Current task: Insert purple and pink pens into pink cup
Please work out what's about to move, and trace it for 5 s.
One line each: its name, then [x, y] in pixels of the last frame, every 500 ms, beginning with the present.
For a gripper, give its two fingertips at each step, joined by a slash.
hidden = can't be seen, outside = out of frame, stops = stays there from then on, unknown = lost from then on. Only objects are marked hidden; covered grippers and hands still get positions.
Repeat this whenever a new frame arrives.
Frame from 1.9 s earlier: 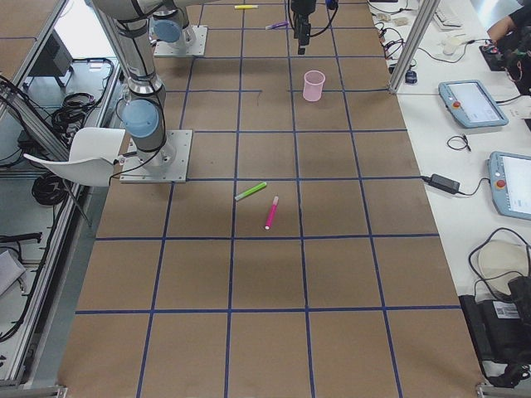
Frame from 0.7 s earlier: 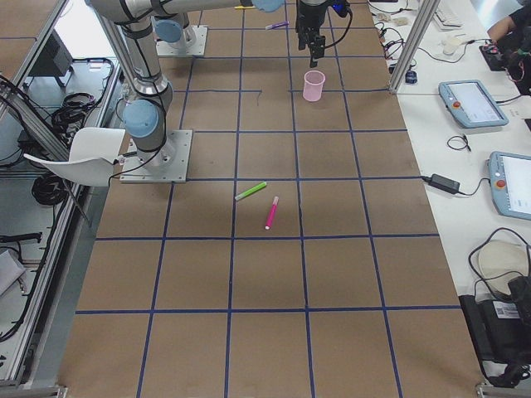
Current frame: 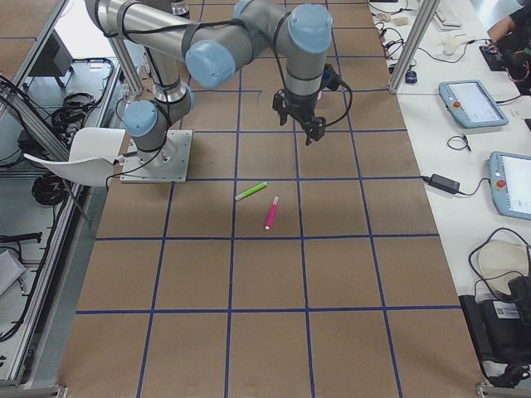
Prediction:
robot's left gripper: outside outside/[295, 4] [283, 10]/[291, 18] [282, 16]/[291, 25] [281, 18]/[289, 26] [280, 20]/[286, 26] [282, 24]/[285, 26] [283, 23]/[285, 24] [284, 21]/[286, 22] stops
robot's right gripper: [284, 125]/[308, 143] [259, 195]/[284, 210] [252, 216]/[276, 225] [253, 215]/[275, 222] [255, 219]/[275, 225] [255, 219]/[275, 224] [255, 219]/[274, 225] [257, 220]/[272, 225] [261, 221]/[268, 223] [266, 215]/[271, 217] [286, 172]/[291, 175]

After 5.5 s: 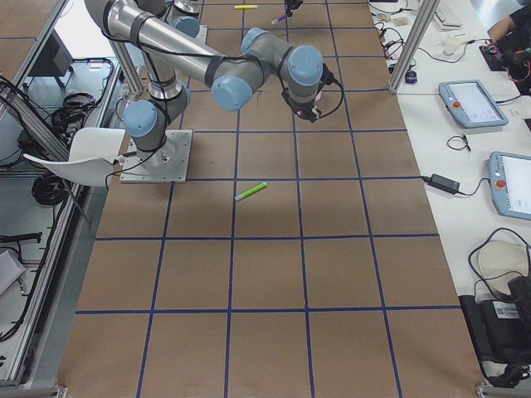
pink pen: hidden hidden [314, 66] [313, 69] [312, 73] [313, 78] [313, 83] stops
purple pen: [280, 18] hidden hidden hidden hidden hidden [295, 18] [305, 25] [317, 34] [325, 43] [323, 51]
robot's left gripper: [287, 15]/[289, 16] [289, 13]/[291, 14] [290, 12]/[292, 14] [290, 12]/[292, 13] [291, 12]/[293, 13] [293, 12]/[294, 12] [301, 13]/[303, 14] [316, 17]/[317, 18] [326, 24]/[327, 26] [331, 34]/[332, 35] [331, 45]/[332, 46]
robot's right gripper: [298, 110]/[303, 114] [302, 75]/[306, 79] [305, 63]/[308, 66] [302, 64]/[305, 66] [301, 68]/[305, 70] [301, 63]/[311, 71] [308, 50]/[321, 63] [288, 44]/[291, 60] [282, 46]/[283, 62] stops

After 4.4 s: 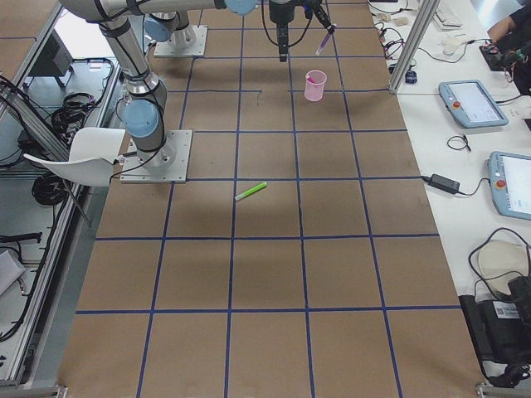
purple pen: [325, 41] [323, 49] [321, 58] [319, 66] [318, 73] [317, 79] stops
robot's left gripper: [331, 31]/[332, 32] [331, 42]/[332, 44] [328, 51]/[329, 53] [326, 56]/[326, 58] [322, 61]/[322, 63] [320, 58]/[322, 64] [322, 42]/[326, 53] [315, 2]/[319, 15] outside outside outside

